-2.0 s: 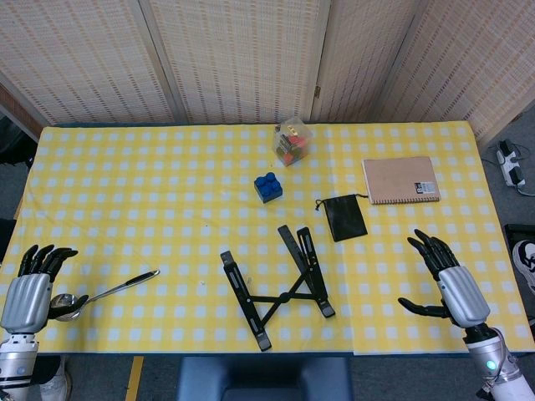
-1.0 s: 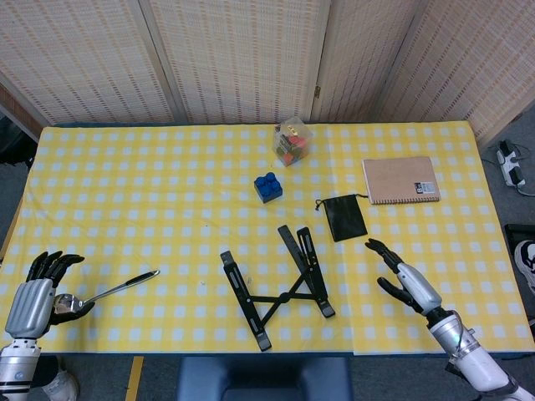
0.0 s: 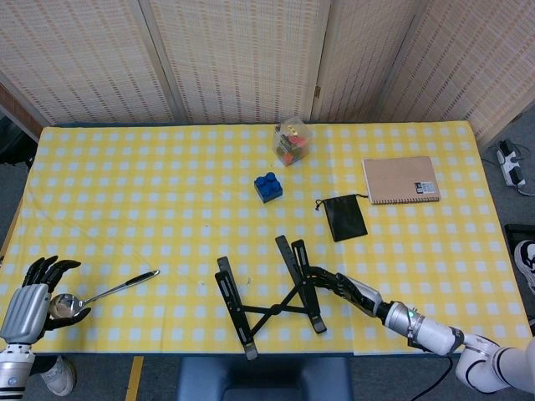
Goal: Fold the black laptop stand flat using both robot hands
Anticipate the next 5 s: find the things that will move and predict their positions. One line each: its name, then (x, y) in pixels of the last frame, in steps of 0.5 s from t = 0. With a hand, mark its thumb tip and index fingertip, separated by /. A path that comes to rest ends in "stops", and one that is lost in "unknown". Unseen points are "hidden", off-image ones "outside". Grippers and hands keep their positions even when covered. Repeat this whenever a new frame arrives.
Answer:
black folding laptop stand: (270, 296) (262, 304) (262, 304) (261, 304) (261, 304) (261, 304) (261, 304) (260, 304) (257, 301) (253, 297) (252, 295)
left robot hand: (90, 309)/(80, 263) (92, 309)/(83, 264) (90, 310)/(81, 264) (102, 307)/(96, 260) (149, 319)/(152, 262) (186, 343)/(200, 280) (213, 337)/(226, 276) (230, 333)/(243, 273) (223, 320)/(234, 261) (217, 308)/(224, 250) (205, 307)/(210, 250)
right robot hand: (337, 274)/(304, 267) (345, 287)/(308, 279) (327, 252)/(291, 246) (323, 259)/(277, 256) (326, 256)/(278, 254) (322, 252)/(275, 249) (320, 253)/(274, 250) (323, 256)/(275, 252) (330, 266)/(274, 260) (333, 286)/(270, 278) (332, 304)/(266, 296)

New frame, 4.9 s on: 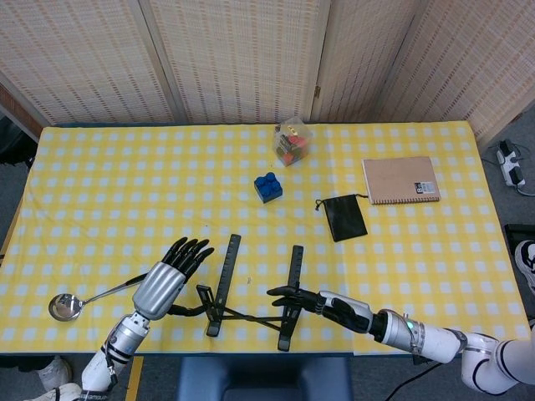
left robot hand: (208, 306)/(214, 249) (192, 313)/(196, 255) (181, 316)/(183, 258) (175, 312)/(176, 254) (173, 311)/(173, 252) (175, 311)/(175, 252) (174, 311)/(175, 253) (168, 314)/(173, 257) (178, 328)/(189, 273) (200, 331)/(213, 295) (209, 324)/(218, 307)
right robot hand: (333, 301)/(267, 292) (330, 317)/(262, 311) (330, 322)/(262, 317) (329, 308)/(268, 301) (315, 304)/(264, 307) (317, 305)/(268, 312) (321, 306)/(272, 314) (341, 293)/(283, 291) (356, 272)/(296, 261) (361, 261)/(302, 247) (362, 259)/(303, 246)

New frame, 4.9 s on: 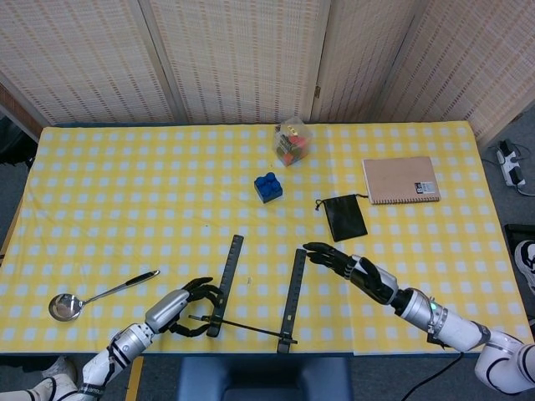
left robot hand: (209, 324)/(219, 306) (208, 323)/(214, 310) (207, 322)/(210, 315) (206, 322)/(212, 314) (200, 322)/(212, 301) (188, 321)/(201, 284) (179, 319)/(191, 280) (173, 314)/(184, 275) (166, 309)/(175, 271) (161, 296)/(170, 256) (165, 275)/(176, 233)
right robot hand: (362, 259)/(303, 246) (362, 261)/(303, 247) (362, 261)/(304, 248) (362, 263)/(305, 249) (346, 286)/(303, 257) (321, 328)/(294, 275) (310, 350)/(277, 291) (297, 352)/(262, 295) (295, 331)/(273, 271) (321, 301)/(314, 233) (338, 292)/(324, 240)

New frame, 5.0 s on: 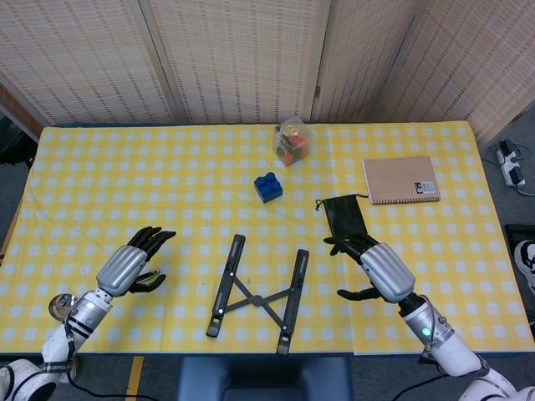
black folding laptop stand: (258, 295) (258, 295) (258, 295) (256, 295) (246, 293) (242, 295) (242, 295) (242, 295) (242, 295) (241, 295) (237, 295)
left robot hand: (165, 275)/(176, 233) (176, 272)/(190, 228) (181, 272)/(197, 226) (176, 274)/(191, 227) (174, 272)/(187, 226) (184, 280)/(206, 237) (196, 276)/(218, 235) (206, 274)/(228, 233) stops
right robot hand: (338, 292)/(324, 240) (327, 290)/(317, 261) (316, 287)/(307, 271) (304, 282)/(292, 262) (289, 275)/(278, 253) (284, 287)/(273, 267) (285, 297)/(272, 276) (288, 302)/(273, 281) (288, 304)/(271, 283) (282, 303)/(264, 284) (273, 302)/(254, 284)

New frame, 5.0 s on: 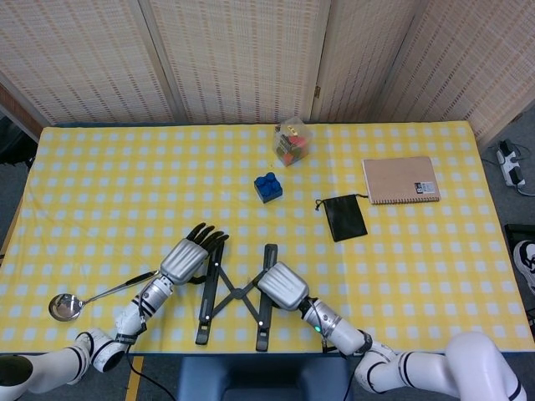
left robot hand: (206, 277)/(229, 236) (212, 281)/(236, 240) (215, 279)/(237, 236) (191, 271)/(206, 223) (184, 268)/(195, 220) (182, 268)/(192, 219) (181, 268)/(191, 219) (181, 268)/(191, 219) (173, 265)/(180, 214) (142, 263)/(141, 212) (99, 277)/(88, 226)
right robot hand: (273, 302)/(254, 284) (261, 305)/(242, 286) (257, 308)/(236, 287) (260, 318)/(212, 290) (246, 322)/(206, 304) (245, 323)/(204, 306) (245, 323)/(209, 307) (248, 320)/(214, 305) (258, 312)/(216, 290) (310, 287)/(277, 246) (381, 281)/(373, 225)

